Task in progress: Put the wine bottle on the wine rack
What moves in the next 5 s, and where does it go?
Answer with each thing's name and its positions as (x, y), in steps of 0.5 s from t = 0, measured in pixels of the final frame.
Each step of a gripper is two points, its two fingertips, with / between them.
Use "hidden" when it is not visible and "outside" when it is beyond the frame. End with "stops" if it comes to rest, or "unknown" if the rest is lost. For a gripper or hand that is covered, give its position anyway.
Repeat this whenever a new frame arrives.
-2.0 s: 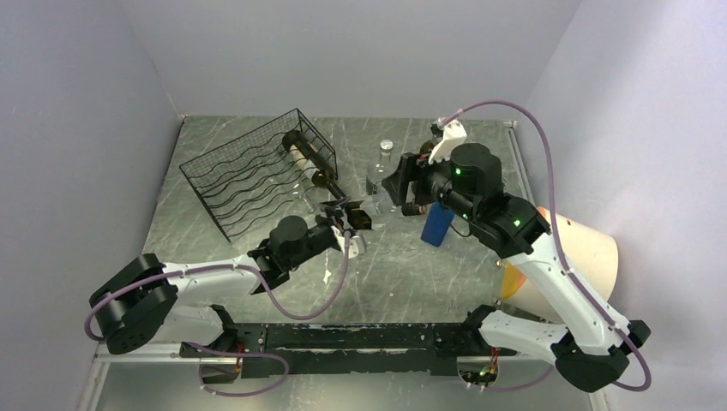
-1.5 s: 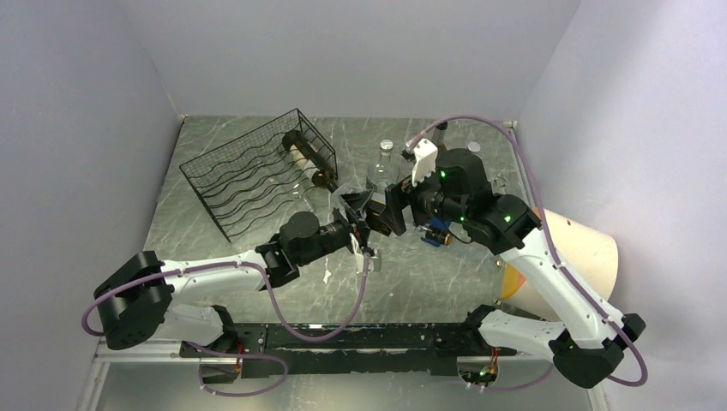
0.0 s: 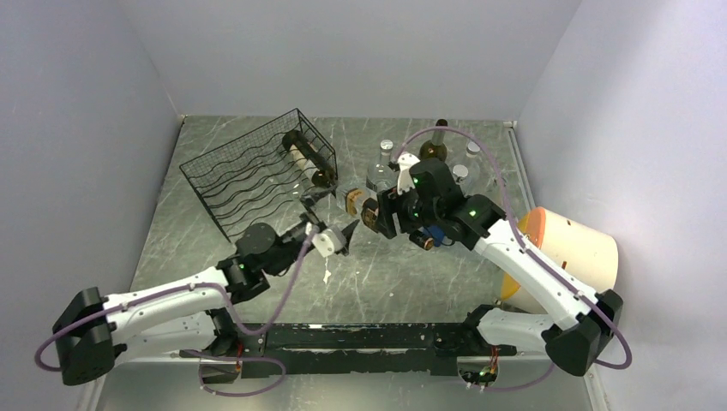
clear bottle with black and gold label: (379, 215) (347, 228) (320, 237) (304, 235) (294, 231) (282, 223) (270, 213) (262, 205) (261, 203) (259, 200) (257, 198)
robot's left gripper: (338, 186)/(359, 218) (299, 150)/(336, 169) (292, 155)/(329, 173) (285, 156)/(323, 174) (287, 158)/(325, 176) (285, 158)/(323, 176) (269, 157)/(308, 177) (272, 163)/(310, 183) (272, 163)/(310, 183) (261, 155)/(302, 173) (255, 155)/(296, 172)
robot's right gripper: (377, 225)/(398, 215) (352, 239)/(371, 228) (316, 249)/(335, 238) (296, 241)/(315, 231) (289, 238)/(308, 227) (274, 231)/(293, 222) (259, 215)/(279, 208) (252, 208)/(273, 203) (249, 207)/(274, 200) (249, 199)/(277, 192) (284, 193)/(310, 186)

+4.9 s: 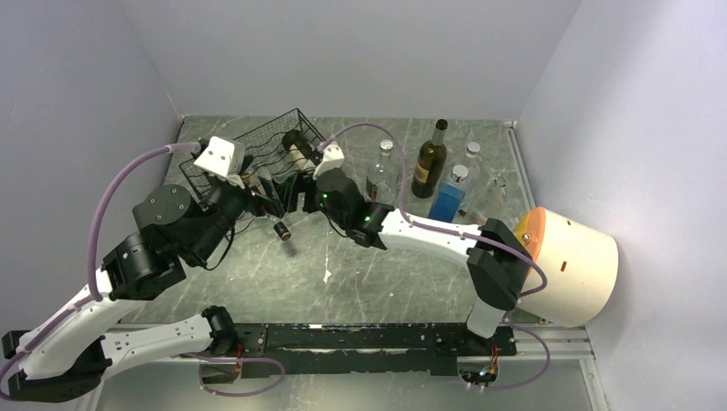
blue square bottle: (445, 208) (445, 208) (445, 208) (445, 208) (445, 208) (445, 208) (445, 208) (445, 208) (444, 208) (438, 213) (413, 217)
robot's left gripper: (255, 155)/(296, 172) (261, 157)/(301, 173) (262, 159)/(302, 174) (262, 159)/(302, 174) (262, 159)/(302, 175) (256, 159)/(295, 175) (268, 167)/(306, 183) (288, 168)/(325, 185) (301, 169)/(337, 187) (302, 173)/(338, 190) (338, 214)/(363, 236)
robot's right gripper: (282, 191)/(308, 185) (277, 230)/(294, 222) (278, 233)/(286, 230) (274, 229)/(282, 226) (269, 228)/(293, 218) (310, 187)/(337, 180) (407, 138)/(442, 143) (445, 156)/(481, 166) (443, 181)/(473, 189) (432, 186)/(458, 188) (398, 190)/(421, 185)

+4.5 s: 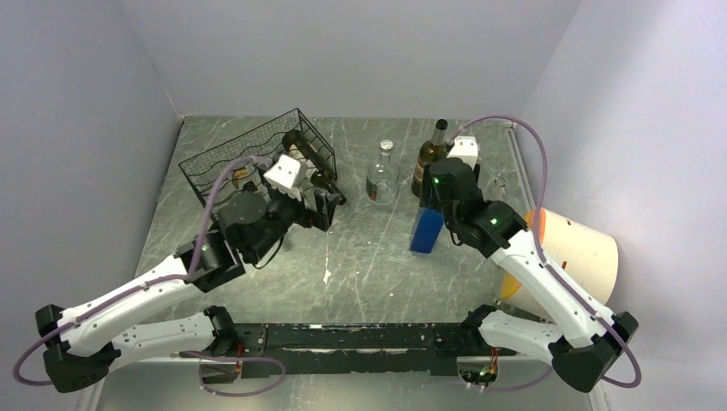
blue square bottle: (435, 215) (411, 218) (387, 221) (377, 221) (374, 221) (373, 222) (371, 216) (366, 205) (363, 193) stops
robot's left gripper: (305, 177)/(339, 194) (341, 215)/(366, 238) (362, 216)/(381, 242) (361, 221)/(379, 244) (365, 217)/(380, 239) (367, 215)/(380, 236) (362, 210)/(373, 231) (351, 194)/(358, 216) (351, 175)/(351, 192) (370, 175)/(367, 189) (373, 179)/(370, 194)
robot's right gripper: (429, 187)/(455, 188) (396, 190)/(419, 185) (380, 191)/(402, 185) (376, 191)/(396, 183) (375, 192)/(394, 184) (376, 191)/(395, 183) (383, 188)/(408, 174) (396, 183)/(422, 163) (395, 201)/(422, 180) (387, 215)/(413, 196) (387, 226)/(407, 212)

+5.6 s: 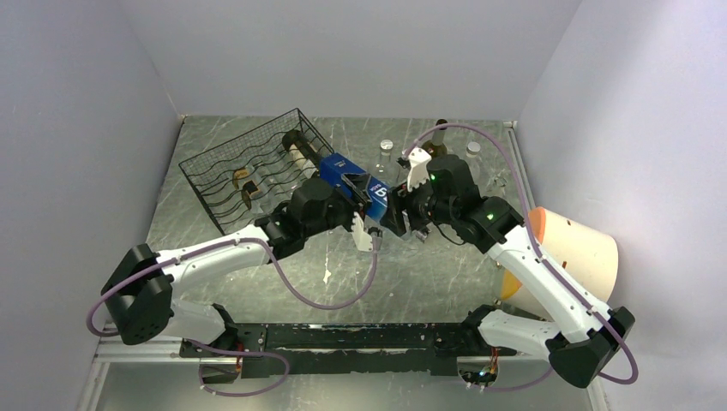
blue square bottle: (367, 193) (373, 191) (357, 204) (326, 227) (298, 244) (283, 246) (272, 241) (263, 234) (250, 226) (240, 221) (232, 218)
robot's left gripper: (371, 178)/(366, 197) (361, 169)/(364, 203) (320, 152)/(349, 182) (300, 131)/(338, 149) (295, 139)/(334, 156) (293, 142)/(331, 159) (286, 141)/(325, 157) (284, 142)/(323, 159) (273, 137)/(312, 157) (261, 141)/(300, 162) (259, 143)/(297, 164)
robot's right gripper: (384, 220)/(402, 208) (382, 216)/(401, 207) (384, 221)/(404, 214) (347, 253)/(363, 242) (314, 266)/(330, 255) (296, 268)/(313, 257) (280, 263)/(297, 253) (268, 256)/(286, 246) (252, 243)/(270, 233) (235, 236)/(254, 228) (231, 234)/(250, 227)

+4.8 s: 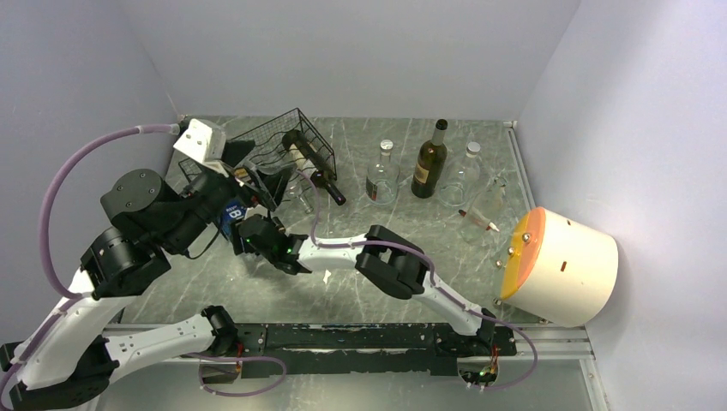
round clear glass bottle with dark label: (382, 178) (382, 178) (382, 178) (382, 178) (382, 178) (382, 178) (382, 178) (382, 179) (387, 183) (388, 193) (387, 203)
robot's left gripper: (258, 142)/(297, 163) (258, 145)/(297, 165) (256, 143)/(296, 163) (274, 162)/(311, 179) (290, 182)/(324, 199) (296, 188)/(330, 196) (286, 189)/(320, 197) (296, 190)/(330, 200) (313, 194)/(345, 207) (334, 197)/(364, 209) (335, 197)/(364, 209)
robot's right gripper: (233, 235)/(252, 227) (221, 226)/(248, 218) (239, 222)/(266, 216) (333, 189)/(361, 191) (394, 150)/(425, 155) (380, 147)/(408, 147) (380, 149)/(398, 147) (378, 152)/(390, 150) (388, 167)/(399, 165) (401, 206)/(412, 204) (398, 237)/(409, 235)

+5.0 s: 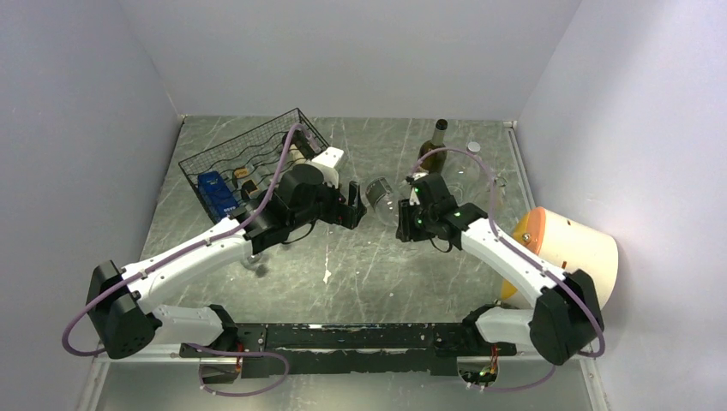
round clear glass bottle with dark label: (387, 203) (383, 201) (382, 200) (382, 198) (384, 200) (385, 203) (387, 205) (360, 174) (336, 153) (312, 138) (296, 127)
robot's left gripper: (335, 197)/(365, 209) (334, 197)/(364, 208) (333, 197)/(363, 209) (331, 197)/(361, 208) (329, 197)/(360, 208) (327, 197)/(358, 207) (318, 192)/(350, 202) (284, 174)/(320, 179) (245, 166)/(284, 168) (246, 170)/(286, 171) (252, 171)/(291, 173)
robot's right gripper: (398, 235)/(409, 234) (393, 244)/(404, 243) (393, 248)/(403, 246) (387, 245)/(404, 242) (383, 235)/(397, 233) (386, 233)/(395, 232) (392, 241)/(402, 239) (376, 223)/(385, 221) (325, 176)/(334, 173) (312, 170)/(321, 167) (311, 163)/(320, 160)

